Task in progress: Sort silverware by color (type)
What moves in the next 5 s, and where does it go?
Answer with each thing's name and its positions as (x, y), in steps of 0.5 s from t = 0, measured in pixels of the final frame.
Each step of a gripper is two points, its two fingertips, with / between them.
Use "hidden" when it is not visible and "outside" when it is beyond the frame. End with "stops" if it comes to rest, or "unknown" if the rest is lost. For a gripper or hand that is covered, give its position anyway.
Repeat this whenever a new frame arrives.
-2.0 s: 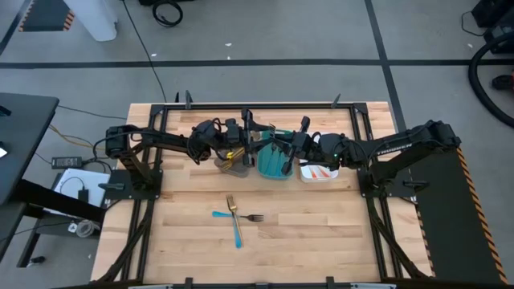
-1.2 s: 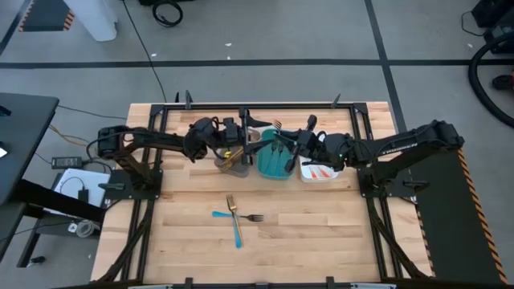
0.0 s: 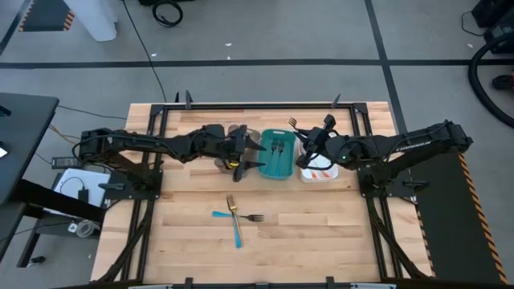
orange-handled silver fork: (303, 141) (306, 143) (309, 146) (311, 150) (314, 153) (316, 157) stops
robot's left gripper: (266, 150)/(265, 164) (263, 158)/(262, 171) (255, 157)/(255, 171) (244, 157)/(245, 171) (239, 158)/(239, 172) (238, 158)/(238, 172) (238, 158)/(238, 172) (238, 158)/(239, 172) (238, 158)/(239, 172) (238, 158)/(239, 172) (235, 162)/(235, 176)
robot's right gripper: (294, 131)/(295, 130) (298, 134)/(299, 133) (301, 137)/(302, 136) (305, 145)/(306, 144) (309, 152)/(310, 151) (314, 158)/(315, 157) (317, 161)/(317, 160) (317, 161)/(319, 161) (317, 162)/(318, 161) (316, 163)/(319, 162) (313, 160)/(315, 159)

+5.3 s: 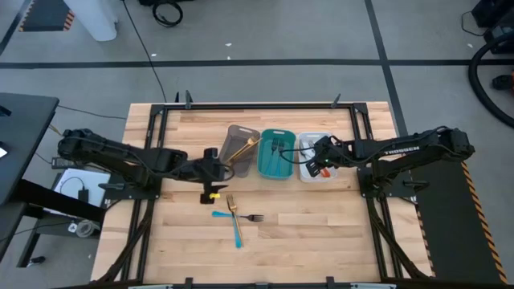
robot's left gripper: (228, 172)/(228, 185) (231, 182)/(230, 195) (234, 190)/(230, 204) (238, 197)/(234, 210) (236, 209)/(229, 221) (235, 211)/(230, 221) (239, 207)/(234, 217) (239, 206)/(234, 216) (237, 208)/(232, 218) (238, 216)/(231, 224) (237, 221)/(230, 227)
robot's right gripper: (313, 158)/(315, 156) (308, 152)/(310, 150) (303, 148)/(305, 145) (292, 156)/(294, 153) (278, 172)/(280, 169) (271, 184)/(272, 181) (268, 192)/(269, 188) (269, 193)/(270, 190) (272, 193)/(274, 189) (277, 191)/(278, 187) (277, 190)/(279, 186)

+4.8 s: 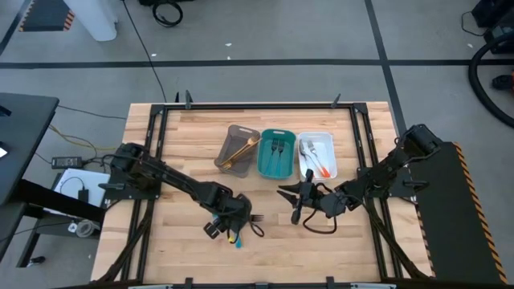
robot's left gripper: (237, 221)/(230, 228) (239, 221)/(232, 227) (240, 222)/(234, 227) (239, 222)/(233, 227) (238, 222)/(234, 225) (237, 223)/(236, 224) (238, 221)/(237, 222) (237, 219)/(237, 219) (239, 219)/(235, 222) stops

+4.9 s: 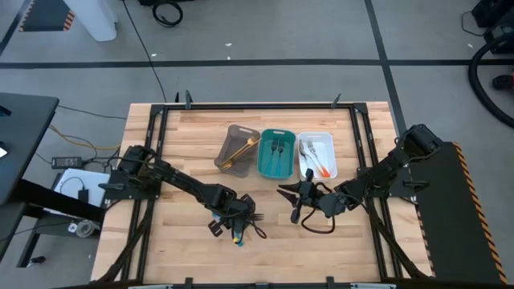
gold fork: (234, 215) (234, 215) (234, 215) (231, 211) (231, 209) (230, 205) (227, 198) (224, 191) (222, 185) (228, 175) (233, 166)
robot's left gripper: (240, 221)/(236, 224) (239, 221)/(236, 223) (237, 221)/(236, 222) (236, 217)/(235, 217) (234, 211)/(233, 212) (232, 205)/(231, 206) (233, 196)/(232, 197) (228, 189)/(227, 189) (228, 185)/(228, 186) (232, 181)/(231, 182) (236, 169)/(236, 170)

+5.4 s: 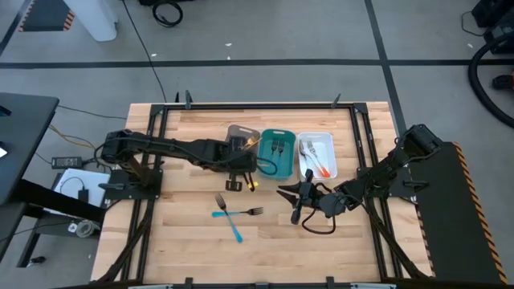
robot's left gripper: (246, 163)/(246, 164) (253, 156)/(253, 157) (255, 152)/(255, 153) (257, 148)/(257, 149) (251, 147)/(251, 148) (247, 147)/(248, 148) (243, 147)/(244, 148) (237, 148)/(238, 149) (236, 149)/(237, 150) (235, 149)/(237, 152) (235, 147)/(239, 153)

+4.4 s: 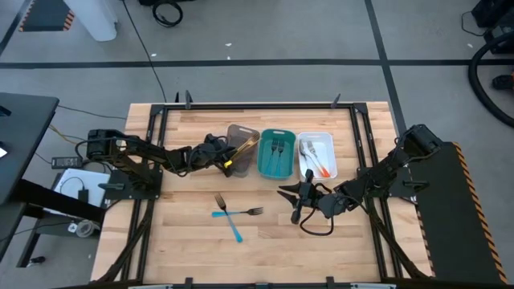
robot's left gripper: (235, 149)/(237, 151) (234, 147)/(238, 153) (237, 149)/(240, 156) (234, 153)/(237, 160) (229, 159)/(232, 167) (226, 163)/(228, 172) (221, 167)/(222, 176) (216, 170)/(217, 179) stops
robot's right gripper: (278, 191)/(279, 187) (278, 191)/(279, 187) (278, 191)/(279, 187) (277, 191)/(279, 187) (269, 190)/(271, 186) (265, 188)/(266, 185) (242, 201)/(243, 197) (233, 204)/(234, 200) (223, 214)/(224, 210) (229, 213)/(230, 206) (233, 210)/(234, 202)

